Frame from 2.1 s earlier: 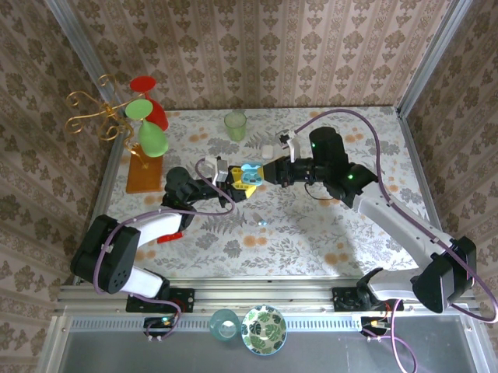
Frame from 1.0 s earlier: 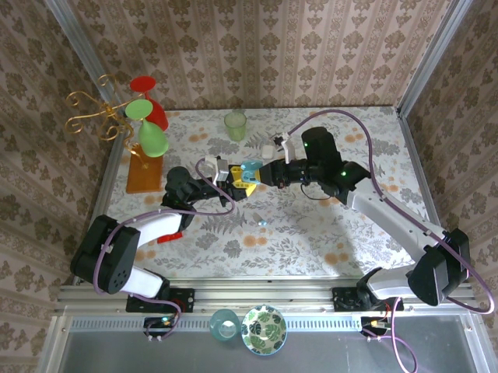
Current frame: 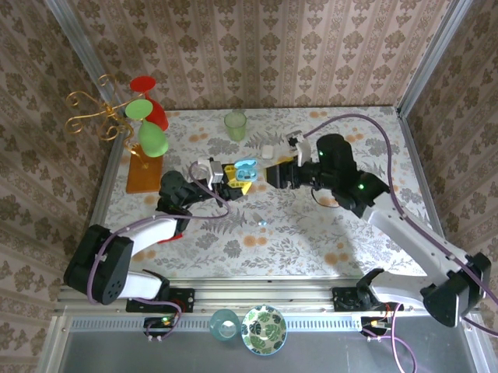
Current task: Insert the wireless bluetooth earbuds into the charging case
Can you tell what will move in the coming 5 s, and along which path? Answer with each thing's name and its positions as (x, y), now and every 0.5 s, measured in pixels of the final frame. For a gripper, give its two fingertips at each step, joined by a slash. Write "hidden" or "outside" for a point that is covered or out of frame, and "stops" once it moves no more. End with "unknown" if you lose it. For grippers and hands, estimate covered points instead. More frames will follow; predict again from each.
blue charging case: (246, 170) (242, 169) (242, 169) (242, 169) (240, 170) (234, 165) (227, 159) (220, 154) stops
robot's left gripper: (247, 172)/(250, 181) (244, 170)/(247, 180) (243, 169)/(247, 179) (243, 170)/(246, 179) (242, 171)/(245, 180) (228, 160)/(234, 169) (220, 156)/(227, 163) stops
robot's right gripper: (264, 171)/(275, 166) (276, 196)/(288, 196) (253, 227)/(264, 231) (256, 220)/(265, 224) (252, 213)/(261, 215) (252, 212)/(261, 211) (252, 216)/(259, 214) stops

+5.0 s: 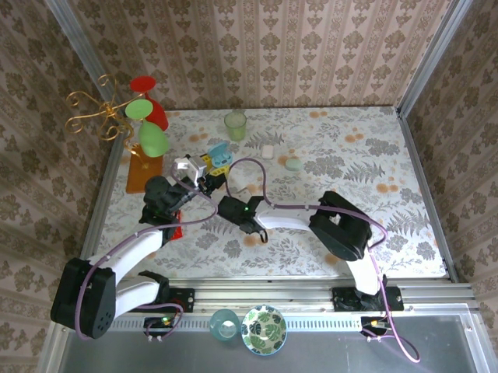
blue charging case: (219, 154) (227, 157) (236, 161) (242, 164) (243, 162) (244, 162) (244, 163) (245, 167) stops
robot's left gripper: (220, 157)/(227, 164) (222, 157)/(229, 165) (236, 163)/(242, 171) (243, 165)/(248, 173) stops
robot's right gripper: (256, 216)/(260, 214) (272, 196)/(276, 196) (257, 171)/(261, 170) (239, 163)/(241, 163) (237, 166)/(240, 165) (238, 167)/(242, 166) (236, 166)/(244, 165) (246, 162)/(258, 159) (248, 153)/(264, 150) (255, 167)/(271, 164) (250, 166)/(255, 172)

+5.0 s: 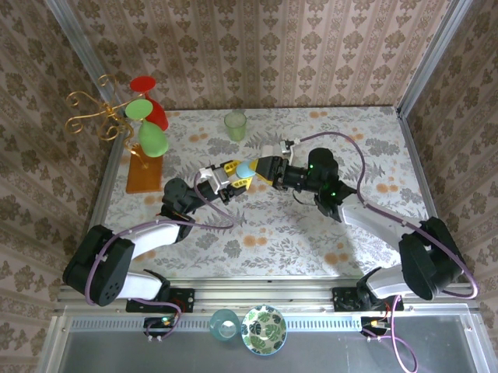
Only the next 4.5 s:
blue charging case: (246, 169) (246, 168) (251, 167) (268, 185) (280, 198) stops
robot's left gripper: (245, 166)/(251, 175) (246, 165)/(251, 174) (241, 164)/(254, 187) (234, 174)/(249, 199) (238, 185)/(250, 209) (226, 177)/(244, 198) (169, 174)/(197, 181) (144, 186)/(172, 185) (154, 175)/(180, 176) (153, 175)/(180, 176)
robot's right gripper: (250, 166)/(256, 172) (248, 166)/(249, 168) (254, 164)/(256, 167) (273, 179)/(277, 182) (280, 194)/(284, 197) (288, 187)/(307, 198) (321, 166)/(349, 172) (336, 178)/(365, 181) (337, 173)/(364, 175) (336, 172)/(363, 174)

